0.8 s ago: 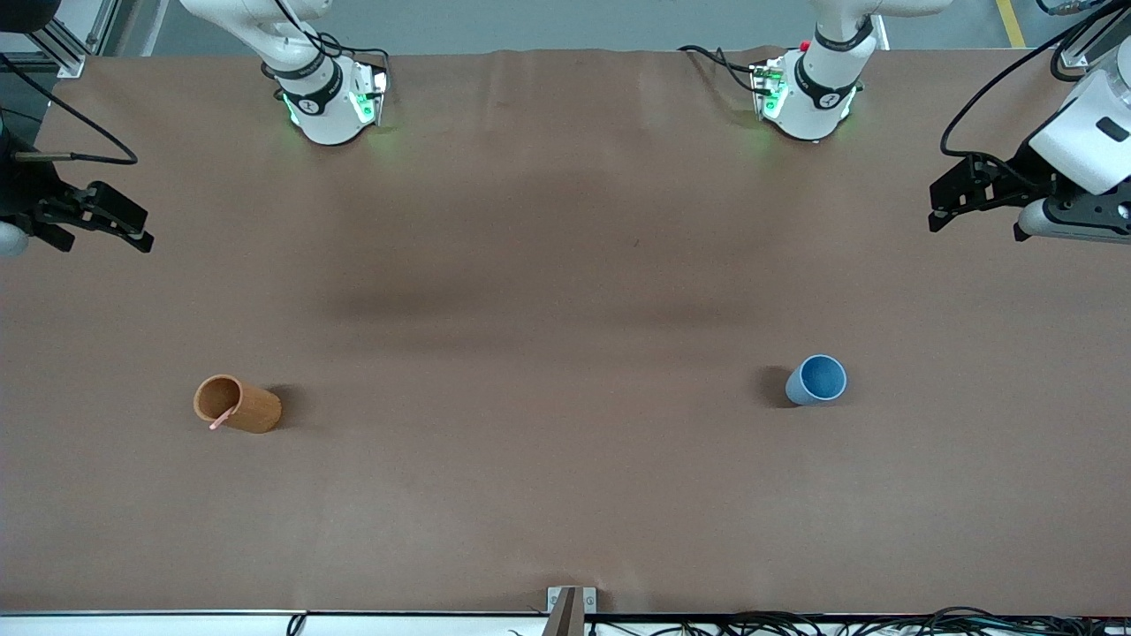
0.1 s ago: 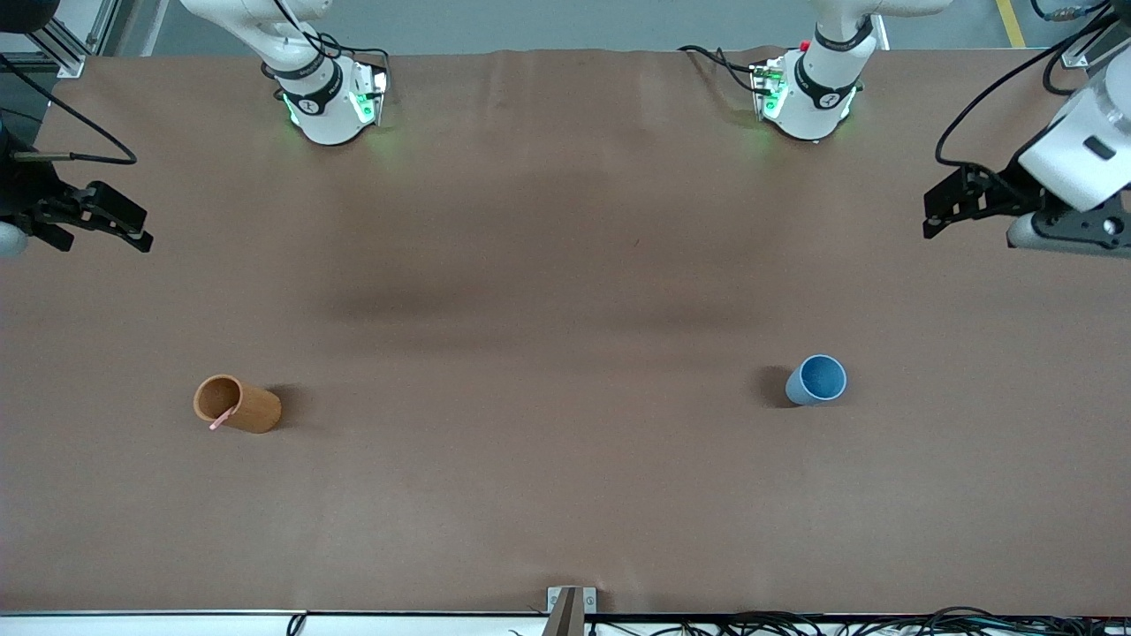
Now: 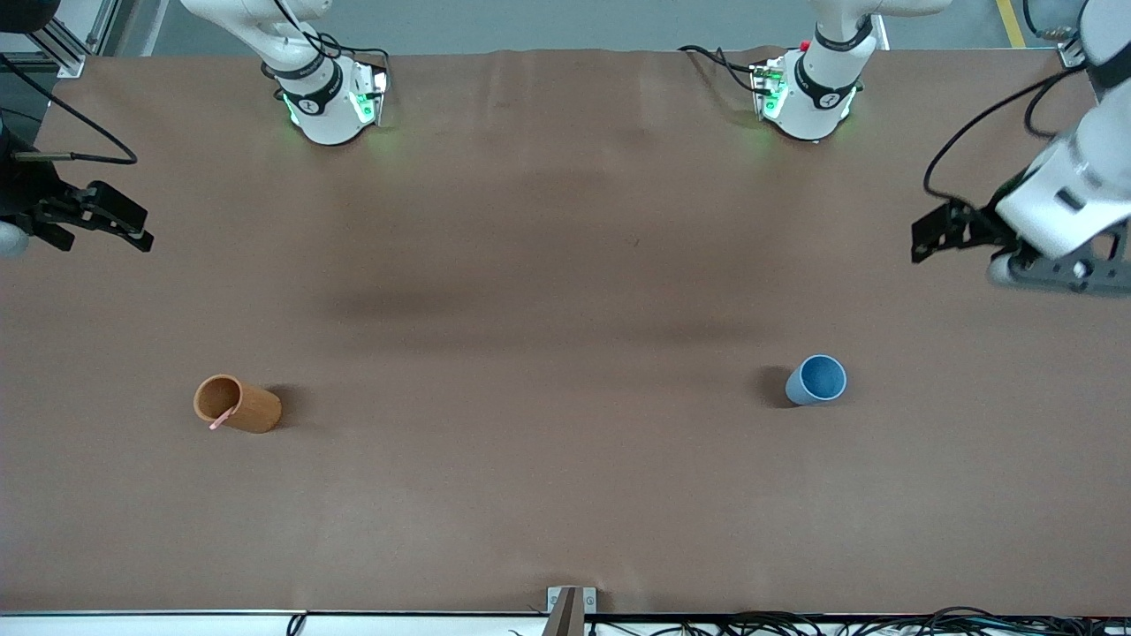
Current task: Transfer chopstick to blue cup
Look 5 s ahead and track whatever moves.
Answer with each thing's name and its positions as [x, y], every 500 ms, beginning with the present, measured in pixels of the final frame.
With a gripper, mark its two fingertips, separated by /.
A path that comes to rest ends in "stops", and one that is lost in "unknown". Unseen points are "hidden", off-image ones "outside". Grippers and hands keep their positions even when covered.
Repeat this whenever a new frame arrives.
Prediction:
blue cup: [816, 380] [816, 380] [816, 380] [815, 381] [780, 387] [662, 356] [587, 338] [577, 345] stops
pink chopstick: [233, 412] [233, 412] [233, 412] [233, 412] [233, 412] [229, 410] [199, 389] [206, 333] [323, 304] [455, 296] [550, 314]
robot's left gripper: [917, 256]/[991, 263] [861, 363]/[919, 366] [819, 386]/[868, 388] [818, 382]/[836, 382] [801, 395]/[804, 395] [668, 355]/[670, 354] [598, 329]/[600, 328] [590, 342]/[593, 341] [588, 347]/[602, 341] [629, 341]/[682, 326] [793, 313]/[860, 306]
robot's right gripper: [74, 244]/[147, 245] [99, 265]/[170, 265] [168, 364]/[226, 368] [189, 409]/[222, 411] [209, 422]/[223, 423] [211, 426]/[219, 426] [165, 417]/[172, 417] [147, 337]/[155, 337] [285, 312]/[293, 312] [425, 292]/[432, 292] [519, 308]/[526, 306]

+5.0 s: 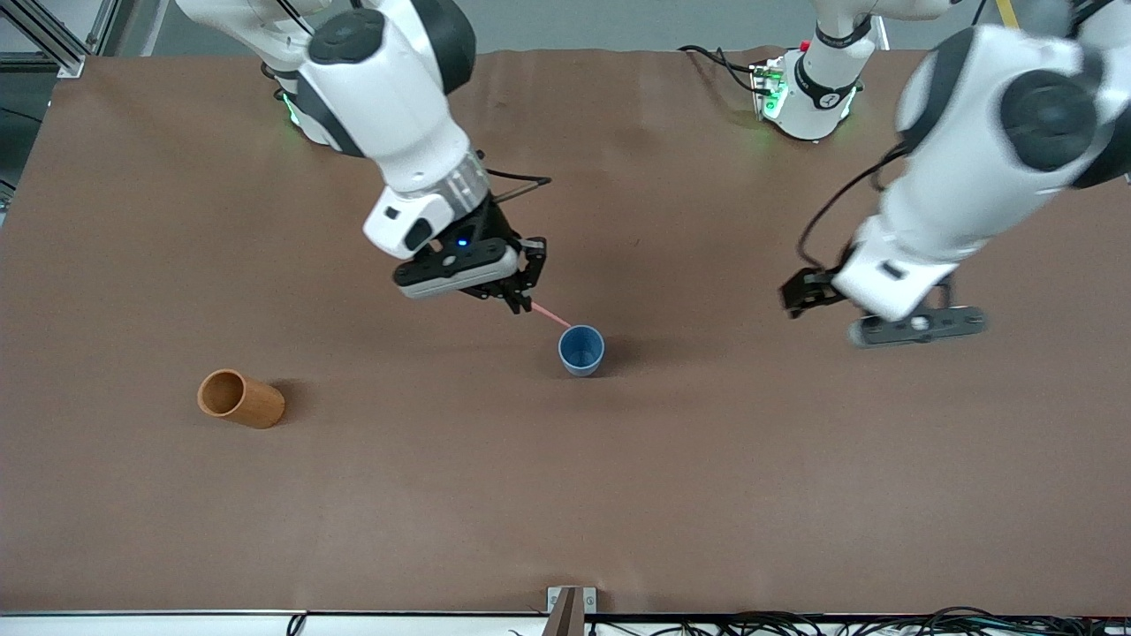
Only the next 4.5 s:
pink chopstick: [550, 314] [576, 311] [575, 317] stops
robot's left gripper: [793, 313]/[860, 306] [929, 251]/[1006, 257] [931, 247]/[1007, 253] [935, 247]/[1012, 253] stops
robot's right gripper: [519, 308]/[526, 306] [570, 308]/[577, 306] [574, 321]/[580, 319] [552, 332]/[587, 322] [465, 352]/[531, 345] [311, 322]/[379, 331] [162, 277]/[229, 290] [100, 246]/[173, 252] [73, 250]/[148, 255] [66, 240]/[141, 242]

